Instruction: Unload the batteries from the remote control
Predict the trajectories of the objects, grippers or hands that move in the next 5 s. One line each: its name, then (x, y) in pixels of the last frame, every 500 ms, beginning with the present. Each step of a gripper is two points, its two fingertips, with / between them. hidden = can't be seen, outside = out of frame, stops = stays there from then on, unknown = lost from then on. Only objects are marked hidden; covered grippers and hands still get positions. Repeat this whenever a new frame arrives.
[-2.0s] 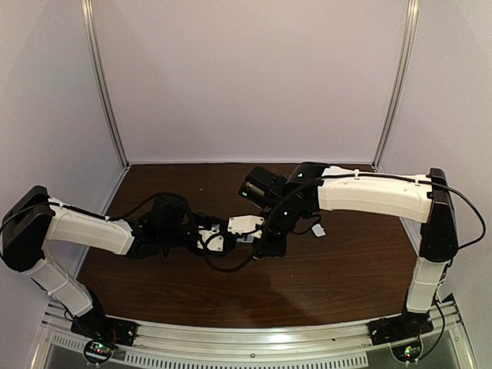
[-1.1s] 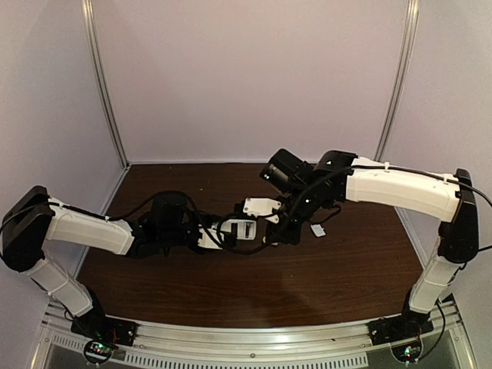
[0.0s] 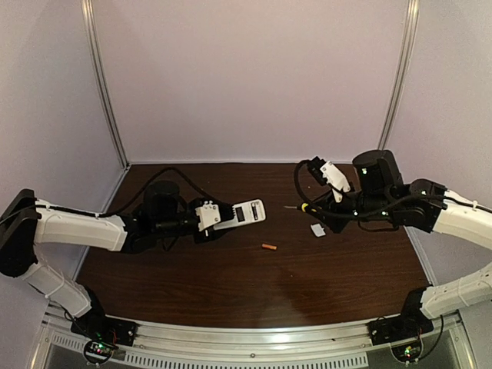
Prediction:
white remote control: (240, 214) (241, 214) (244, 218) (245, 218) (245, 218) (245, 218) (245, 220) (244, 223) (243, 226) (242, 230) (241, 231)
yellow-handled screwdriver: (307, 208) (301, 198) (292, 201) (289, 211) (288, 210) (288, 210) (287, 211) (285, 214) (285, 217) (283, 220) (283, 221)
black battery: (255, 212) (256, 211) (260, 216) (261, 216) (261, 217) (261, 217) (261, 218) (260, 221) (259, 225) (258, 229) (258, 230)
left gripper: (232, 205)/(236, 227) (234, 204)/(238, 227) (236, 207)/(241, 230) (237, 208)/(241, 231) (237, 208)/(242, 231) (238, 208)/(242, 231) (238, 209)/(242, 233) (238, 212)/(240, 236) (238, 215)/(239, 238) (238, 219)/(238, 242) (238, 221)/(238, 244)
right gripper: (306, 204)/(306, 211) (301, 195)/(301, 201) (291, 199)/(294, 204) (288, 208)/(290, 213) (288, 208)/(290, 213) (288, 208)/(290, 213) (287, 209)/(289, 214) (285, 212)/(287, 217) (284, 214)/(286, 219) (282, 218)/(285, 222) (282, 218)/(285, 223)

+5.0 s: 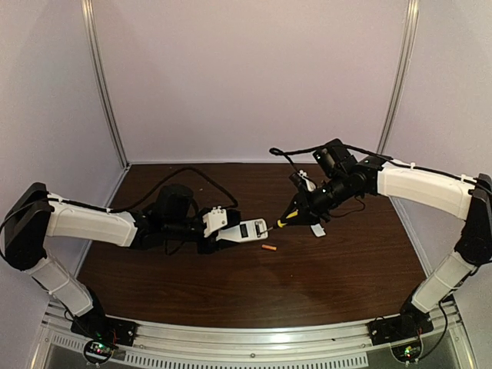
yellow-handled screwdriver: (283, 221) (289, 208) (288, 205) (287, 209) (286, 213) (291, 215) (289, 216) (287, 219) (287, 221) (287, 220) (286, 216)
right gripper: (282, 218)/(285, 223) (288, 206)/(291, 211) (287, 203)/(290, 209) (286, 207)/(288, 212) (285, 210)/(288, 215) (290, 213)/(292, 218) (288, 214)/(290, 219) (286, 217)/(288, 222) (285, 219)/(287, 224) (286, 218)/(288, 223) (285, 214)/(288, 219)

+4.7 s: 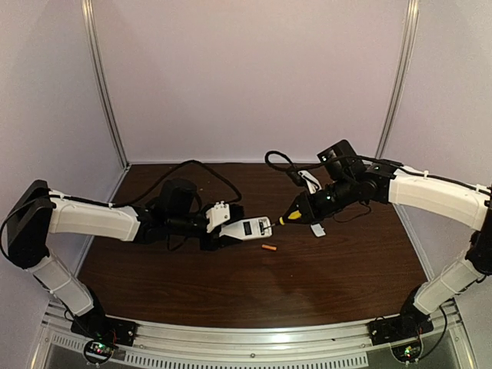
yellow-handled screwdriver: (286, 219) (286, 214) (286, 220) (289, 224) (289, 223) (288, 224) (289, 228) (291, 230) (293, 229) (292, 227) (286, 220)
right gripper: (285, 217)/(288, 222) (285, 211)/(288, 217) (285, 218)/(287, 223) (288, 221)/(290, 227) (288, 221)/(290, 226) (287, 221)/(289, 227) (287, 225)/(290, 231) (290, 228)/(292, 233) (292, 227)/(293, 232) (290, 225)/(292, 230) (284, 218)/(286, 223)

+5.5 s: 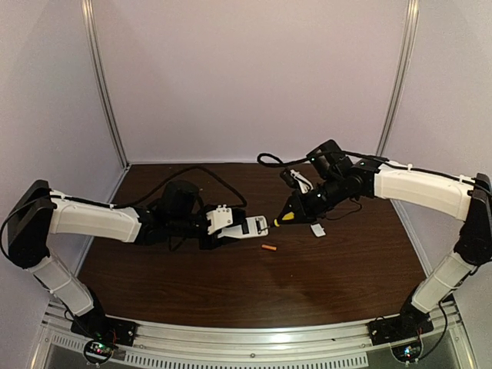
white remote control: (242, 228) (239, 235) (239, 238) (239, 238) (239, 239) (240, 239) (239, 237) (235, 224) (228, 207) (236, 207) (272, 201)
yellow-handled screwdriver: (281, 221) (277, 229) (274, 232) (273, 232) (272, 230) (271, 228) (273, 222) (284, 197) (303, 183) (310, 187) (325, 188)
black battery: (258, 226) (255, 233) (253, 237) (256, 240) (263, 250) (270, 259) (269, 266) stops
left gripper: (241, 217)/(240, 239) (241, 224)/(237, 246) (241, 228)/(237, 248) (242, 228)/(237, 248) (242, 229)/(238, 249) (243, 229)/(238, 249) (242, 227)/(237, 247) (236, 214)/(234, 234) (224, 197)/(231, 215) (230, 203)/(245, 210) (267, 199)/(285, 202)
right gripper: (279, 218)/(282, 224) (275, 227)/(279, 232) (273, 230)/(276, 235) (272, 229)/(275, 234) (271, 228)/(274, 232) (270, 226)/(273, 231) (272, 219)/(274, 224) (283, 194)/(285, 200) (301, 180)/(302, 187) (309, 184)/(309, 190) (324, 185)/(322, 190)

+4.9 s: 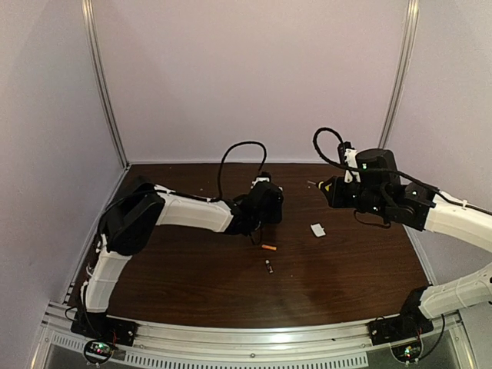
white remote control: (272, 201) hidden hidden (279, 218) stops
yellow-handled screwdriver: (324, 187) (327, 192) (329, 195) (331, 195) (333, 193) (329, 190) (324, 191) (319, 194) hidden (306, 213) (304, 215)
left gripper: (265, 198)/(283, 200) (270, 208)/(288, 210) (269, 213)/(290, 214) (266, 212)/(290, 212) (245, 196)/(258, 195) (175, 197)/(188, 196) (152, 195)/(164, 193) (147, 196)/(158, 193) stops
right gripper: (324, 184)/(322, 189) (326, 189)/(325, 195) (329, 192)/(327, 197) (331, 192)/(328, 197) (333, 190)/(329, 195) (331, 188)/(325, 191) (325, 188)/(320, 191) (317, 194)/(312, 197) (310, 200)/(304, 202) (308, 208)/(302, 210) (306, 211)/(301, 212)

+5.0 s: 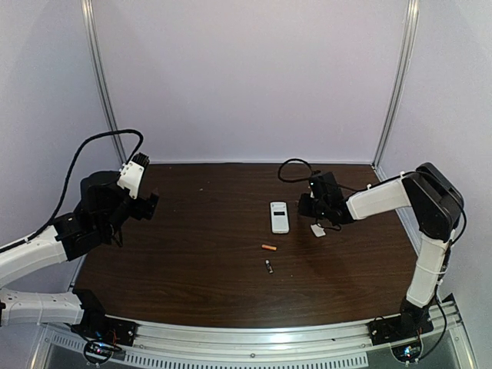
left gripper: (145, 194)/(156, 191) (142, 194)/(154, 191) (141, 194)/(153, 191) (141, 194)/(153, 192) (138, 196)/(150, 194) (128, 195)/(139, 194) (129, 203)/(139, 203) (127, 200)/(137, 200) stops
right gripper: (306, 211)/(301, 212) (309, 212)/(300, 214) (314, 205)/(302, 208) (320, 188)/(309, 190) (332, 180)/(320, 182) (351, 180)/(341, 181) (363, 184)/(353, 185) (374, 195)/(364, 196) (378, 205)/(369, 205) (380, 204)/(370, 204) (377, 201)/(367, 200)

